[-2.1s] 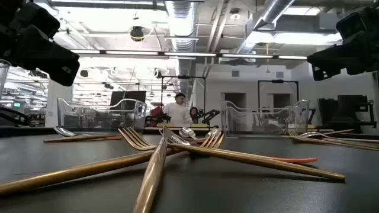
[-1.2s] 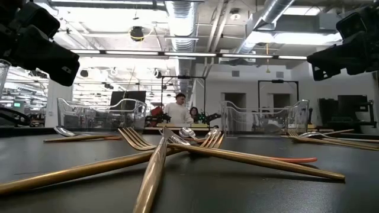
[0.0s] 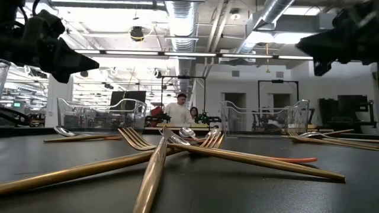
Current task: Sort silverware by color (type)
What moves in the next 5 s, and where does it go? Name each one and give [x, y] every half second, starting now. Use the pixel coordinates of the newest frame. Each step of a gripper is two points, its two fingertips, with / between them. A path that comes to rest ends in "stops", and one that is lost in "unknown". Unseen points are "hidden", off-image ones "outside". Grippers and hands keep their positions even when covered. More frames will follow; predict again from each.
silver spoon with pale handle: [335, 137] [335, 137] [335, 137] [335, 137] [335, 137] [335, 137] [335, 137] [335, 137] [334, 129] [318, 94] [271, 73]
left gripper: [99, 64]/[98, 67] [101, 60]/[99, 64] [105, 72]/[104, 78] [103, 85]/[99, 90] [111, 83]/[107, 89] [119, 81]/[114, 87] [123, 78]/[120, 83] stops
right gripper: [296, 45]/[298, 47] [280, 65]/[281, 70] [278, 82]/[282, 87] [268, 90]/[271, 93] [277, 95]/[281, 98] [294, 103]/[300, 107] [331, 126]/[344, 127] [337, 136]/[345, 137] [337, 132]/[342, 133] [315, 96]/[319, 97] [262, 77]/[266, 77]

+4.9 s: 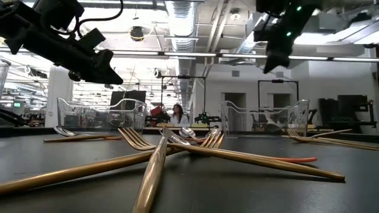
silver spoon with pale handle: [272, 69] [267, 90] [266, 121] [263, 132] stops
left gripper: [123, 80]/[120, 85] [122, 83]/[119, 87] [122, 83]/[119, 88] [121, 86]/[117, 90] [120, 86]/[117, 91] [120, 86]/[117, 90] [119, 87]/[116, 91] [118, 91]/[115, 95] [118, 91]/[115, 96] [119, 90]/[116, 94] [121, 87]/[117, 91]
right gripper: [263, 72]/[266, 73] [261, 95]/[264, 96] [260, 117]/[265, 118] [257, 97]/[260, 98] [276, 90]/[280, 91] [295, 107]/[301, 108] [301, 118]/[307, 120] [281, 112]/[285, 114] [275, 111]/[279, 113] [279, 112]/[283, 114] [284, 109]/[289, 112]

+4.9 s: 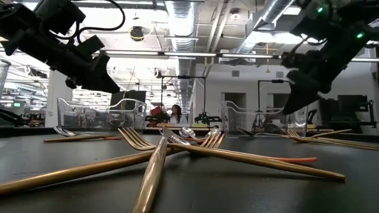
gold fork: [327, 142] [327, 142] [327, 142] [326, 142] [320, 142] stops
slender gold utensil: [327, 134] [327, 134] [327, 134] [329, 135] [338, 136] [342, 137] stops
left gripper: [120, 89]/[116, 93] [122, 82]/[118, 87] [121, 84]/[118, 88] [121, 84]/[117, 88] [120, 86]/[116, 90] [120, 86]/[115, 90] [121, 84]/[115, 89] [121, 83]/[115, 88] [119, 87]/[114, 91] [121, 83]/[117, 88] [128, 72]/[123, 79]
right gripper: [282, 112]/[287, 115] [292, 102]/[302, 106] [309, 122]/[326, 126] [307, 127]/[320, 130] [278, 107]/[286, 113] [265, 99]/[271, 106] [263, 100]/[269, 105] [260, 100]/[266, 105] [256, 96]/[261, 102] [251, 94]/[257, 101] [247, 96]/[253, 103]

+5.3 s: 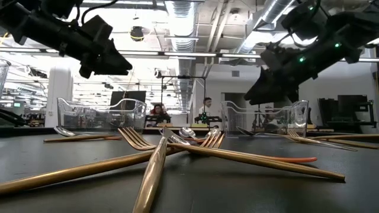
silver spoon with red handle: [207, 137] [207, 137] [207, 137] [207, 137] [207, 137] [207, 137] [207, 137] [207, 137] [207, 137] [209, 137] [215, 138]
left gripper: [132, 66]/[127, 74] [135, 71]/[129, 78] [137, 76]/[130, 81] [133, 76]/[126, 82] [124, 84]/[118, 90] [120, 100]/[113, 106] [121, 117]/[114, 123] stops
right gripper: [244, 97]/[250, 104] [246, 92]/[252, 99] [247, 86]/[253, 93] [234, 88]/[240, 95] [208, 102]/[216, 109] [199, 98]/[206, 104] [208, 102]/[216, 107] [207, 129]/[218, 133] [198, 136]/[209, 136] [203, 137]/[213, 137] [208, 138]/[212, 138]

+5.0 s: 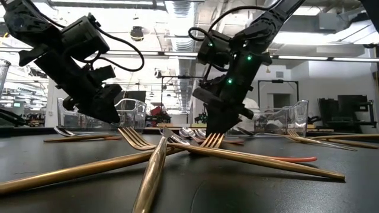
silver spoon with red handle: [215, 138] [217, 138] [202, 120] [175, 91] [182, 88] [184, 86] [186, 84] [184, 104] [179, 128] [172, 134] [172, 134]
left gripper: [120, 120]/[113, 124] [121, 120]/[113, 124] [129, 112]/[121, 117] [144, 95]/[136, 103] [157, 75]/[148, 84] [166, 57]/[157, 69] [172, 62]/[163, 71] [174, 67]/[168, 74] [172, 73]/[170, 76] [164, 82]/[162, 85] [158, 89]/[153, 93]
right gripper: [207, 138]/[212, 138] [211, 138]/[215, 138] [194, 118]/[197, 119] [165, 85]/[168, 88] [175, 83]/[178, 86] [177, 82]/[181, 86] [179, 81]/[182, 85] [179, 81]/[187, 87] [180, 81]/[193, 91] [182, 82]/[194, 97] [175, 116]/[181, 119]

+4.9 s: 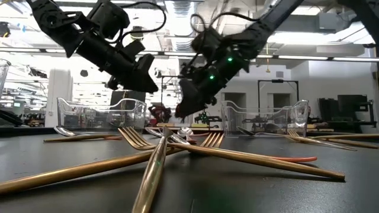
silver spoon with red handle: [172, 134] [171, 135] [171, 135] [171, 135] [168, 135] [170, 133] [179, 128] [179, 107] [180, 101] [180, 98] [181, 95]
left gripper: [158, 89]/[153, 93] [154, 92]/[149, 96] [149, 96]/[145, 100] [145, 99]/[141, 104] [144, 102]/[138, 106] [144, 103]/[137, 107] [144, 103]/[137, 107] [150, 99]/[140, 105] [154, 96]/[145, 103] [158, 92]/[150, 100] [162, 88]/[155, 98]
right gripper: [175, 115]/[181, 118] [174, 121]/[181, 123] [173, 127]/[180, 129] [172, 133]/[180, 135] [166, 128]/[172, 130] [168, 133]/[173, 134] [178, 130]/[182, 130] [176, 108]/[184, 111] [175, 102]/[184, 106] [174, 99]/[183, 103] [174, 96]/[182, 101]

